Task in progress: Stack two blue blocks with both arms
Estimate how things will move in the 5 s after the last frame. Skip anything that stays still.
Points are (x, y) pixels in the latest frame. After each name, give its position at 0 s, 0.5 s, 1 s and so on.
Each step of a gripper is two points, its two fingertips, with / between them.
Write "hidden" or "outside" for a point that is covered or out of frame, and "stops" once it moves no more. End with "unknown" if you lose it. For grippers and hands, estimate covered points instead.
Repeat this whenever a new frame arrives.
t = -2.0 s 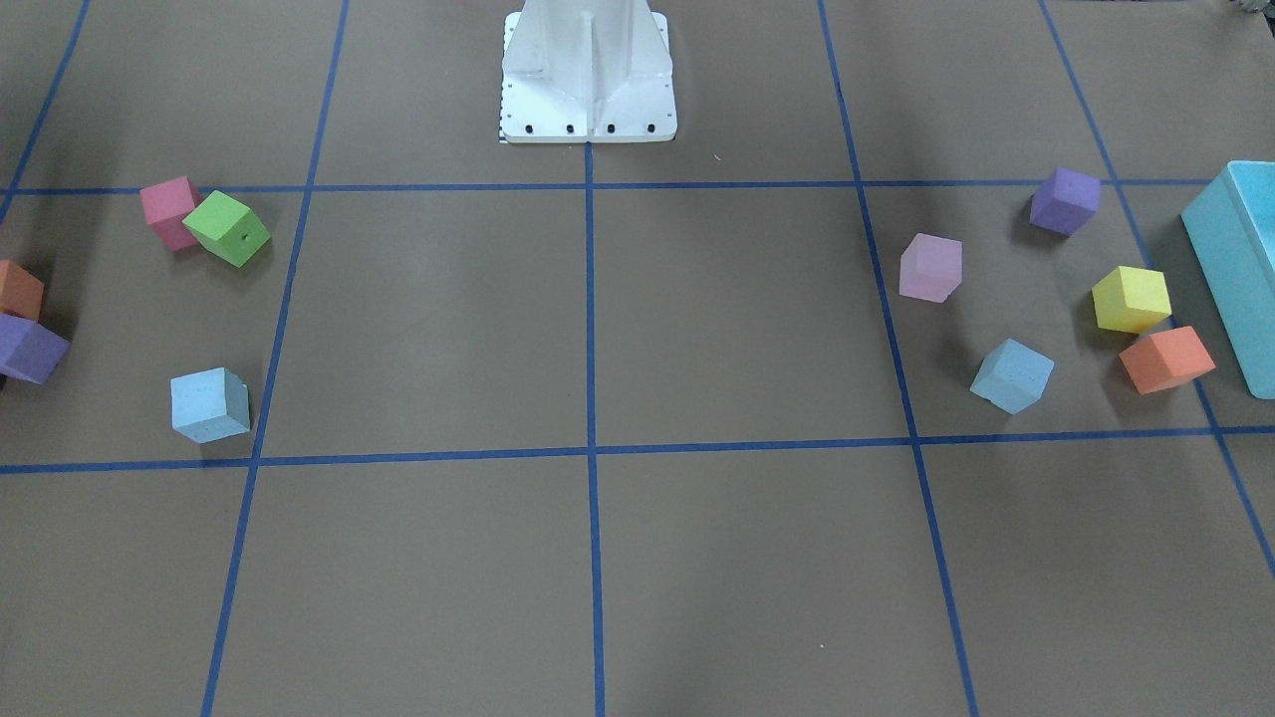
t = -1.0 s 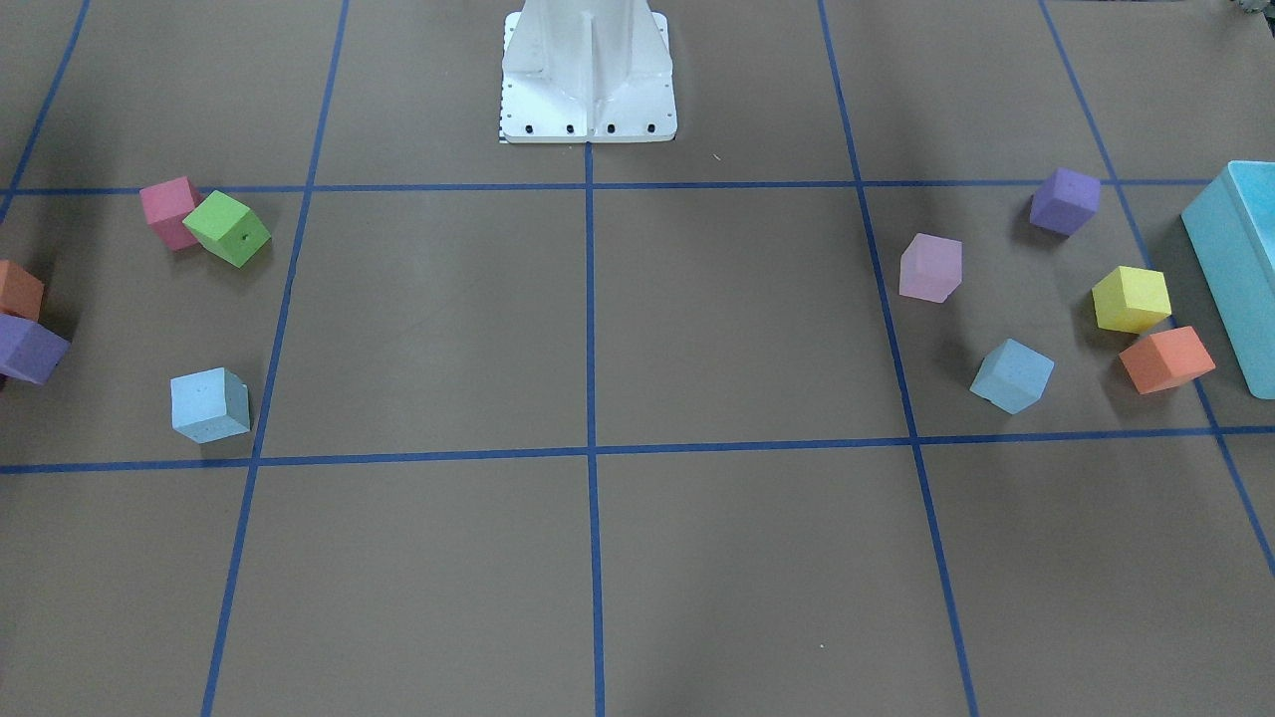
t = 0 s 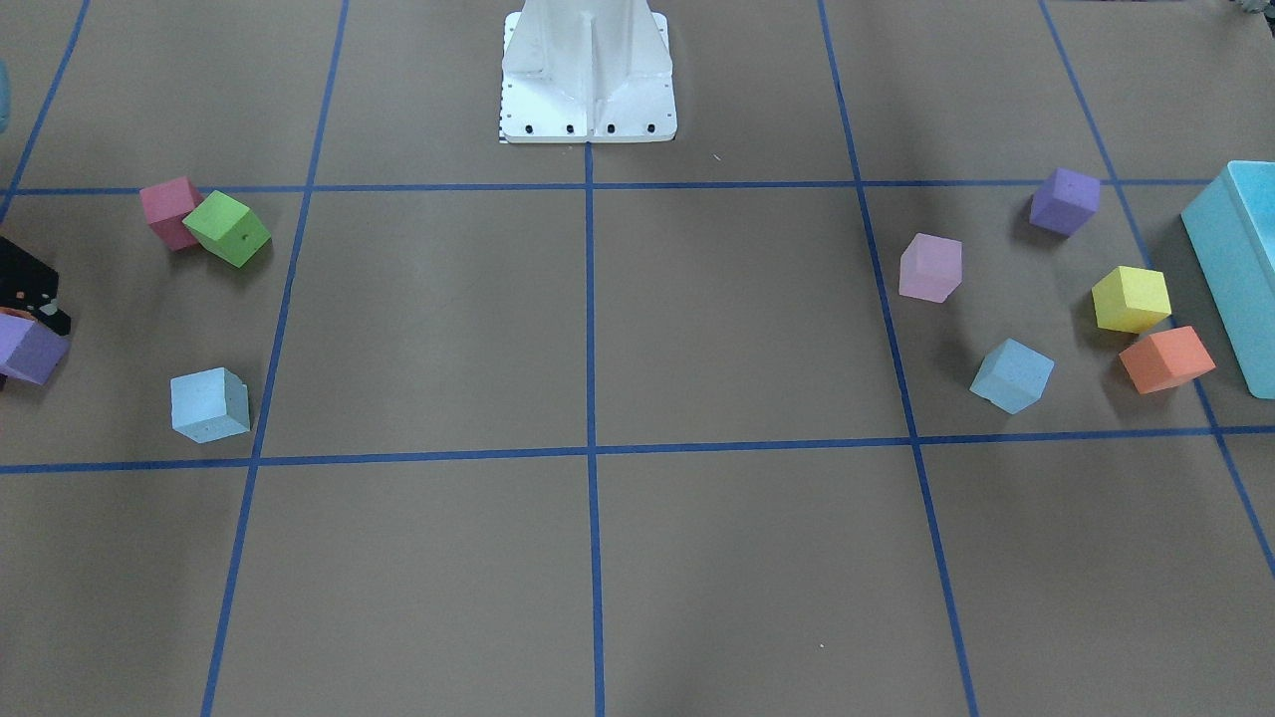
light blue block: (209, 404) (209, 404) (210, 404) (214, 404) (218, 404) (270, 390) (399, 353) (529, 315) (575, 308) stops
robot's right gripper: (137, 346)/(50, 371) (215, 368)/(132, 384) (238, 384)/(158, 398) (238, 398)/(164, 411) (245, 409)/(195, 420) (295, 386)/(245, 397) (475, 349)/(428, 349) (588, 319)/(545, 313) (605, 315)/(564, 309) (614, 323)/(557, 316) (633, 322)/(565, 315)

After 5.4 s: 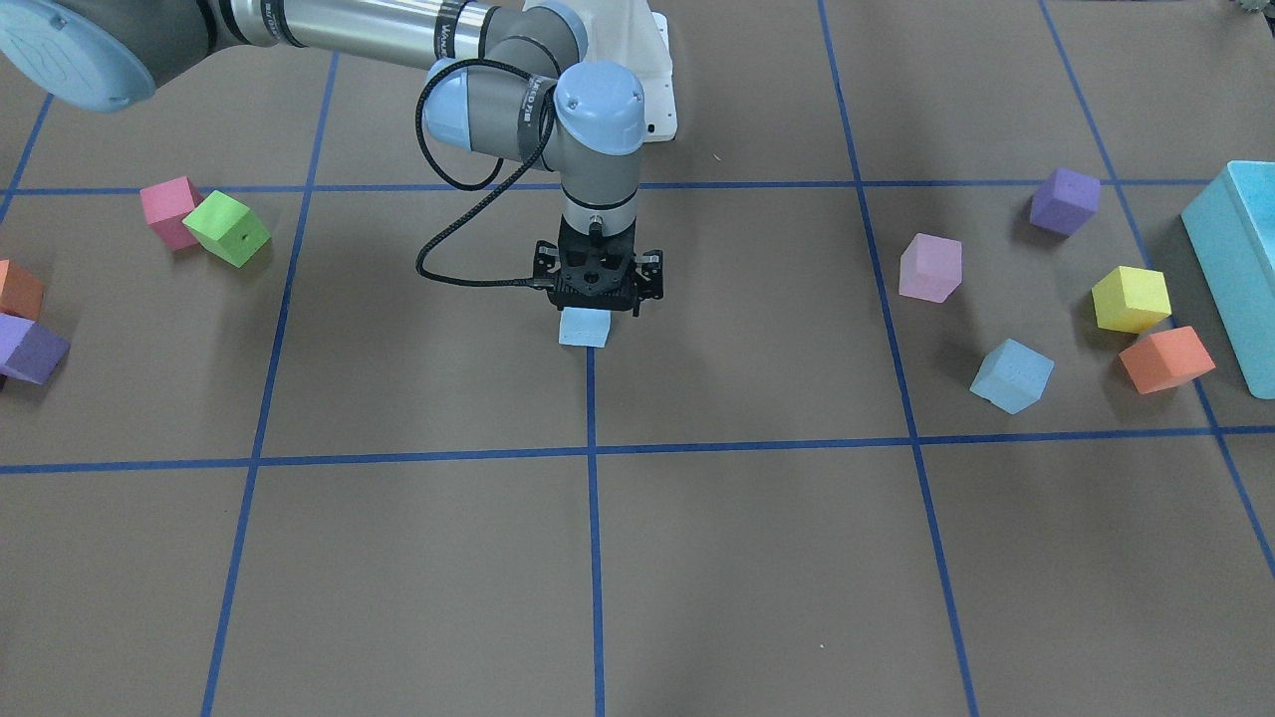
light blue block: (1012, 374) (1012, 374) (1012, 374) (1012, 374) (1012, 374) (1012, 374) (1012, 374) (1012, 374) (1009, 374) (1006, 374) (983, 372)
robot's left gripper: outside outside outside outside (1265, 329)/(1186, 292) (1153, 346)/(1080, 316) (1064, 400)/(995, 374) (1054, 402)/(987, 375) (1061, 390)/(995, 364) (1041, 388)/(979, 362) (1016, 389)/(972, 370)
robot's right gripper: (625, 307)/(553, 302) (539, 327)/(452, 325) (284, 406)/(176, 417) outside outside outside outside outside stops

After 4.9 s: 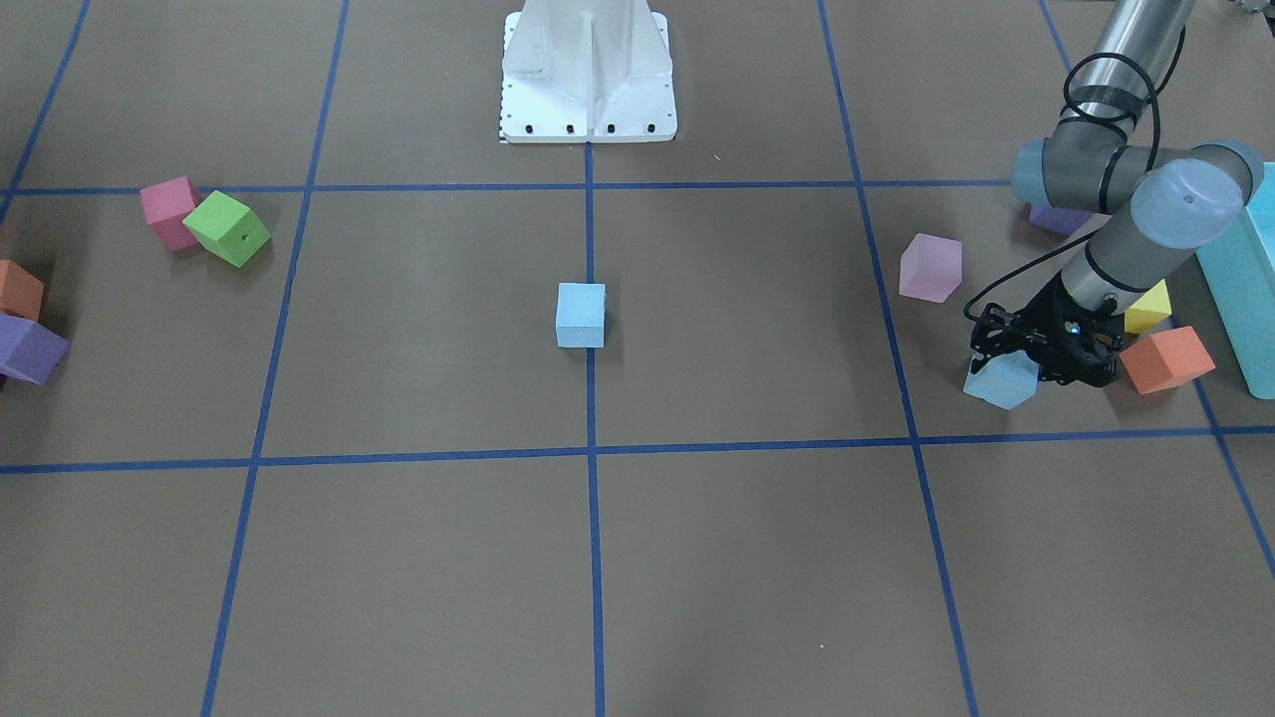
light blue block: (1004, 374) (909, 365) (815, 357) (702, 323) (621, 290) (595, 281) (582, 282) stops
robot's left gripper: (1024, 390)/(971, 368) (984, 380)/(944, 361) (880, 381)/(834, 369) (711, 327)/(663, 322) (631, 294)/(583, 292) (613, 282)/(566, 280) (606, 289)/(560, 285) (604, 297)/(559, 293) (602, 296)/(557, 291) (607, 296)/(557, 292) (617, 295)/(547, 289)

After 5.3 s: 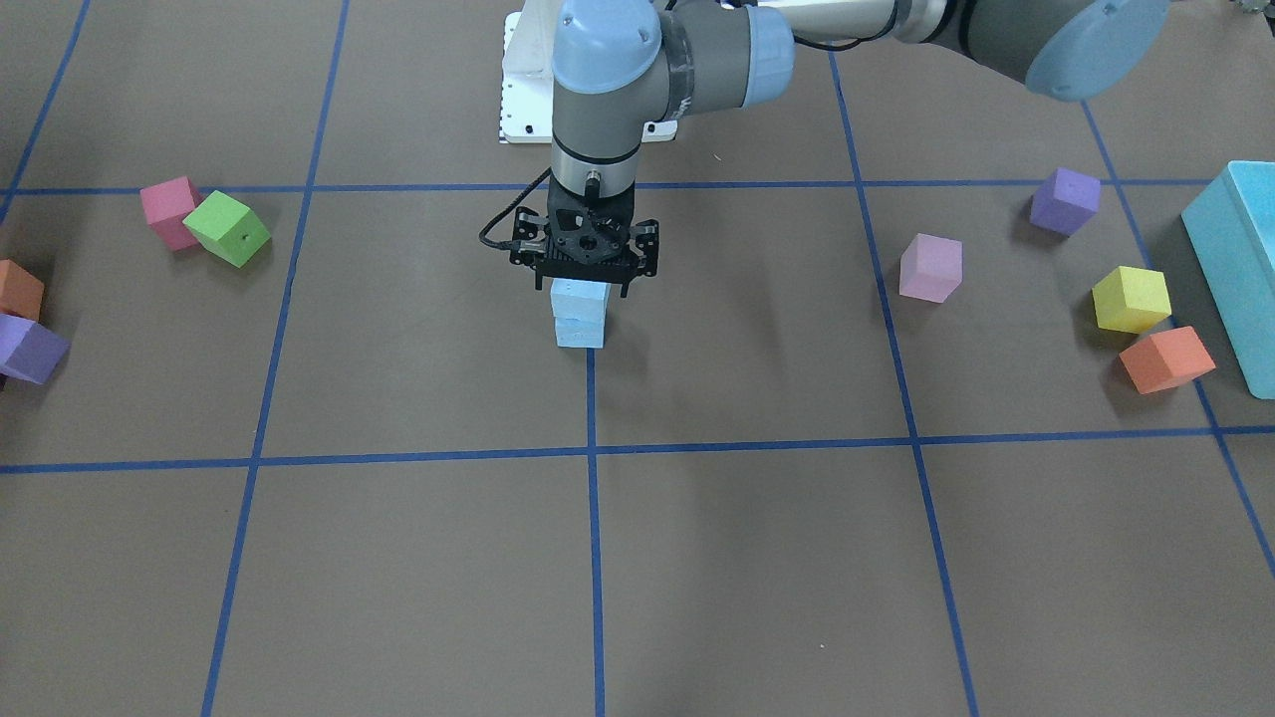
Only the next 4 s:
robot's left gripper: (620, 294)/(544, 287) (770, 308)/(686, 291) (1109, 348)/(1021, 319) outside/(1221, 284) outside outside outside stops

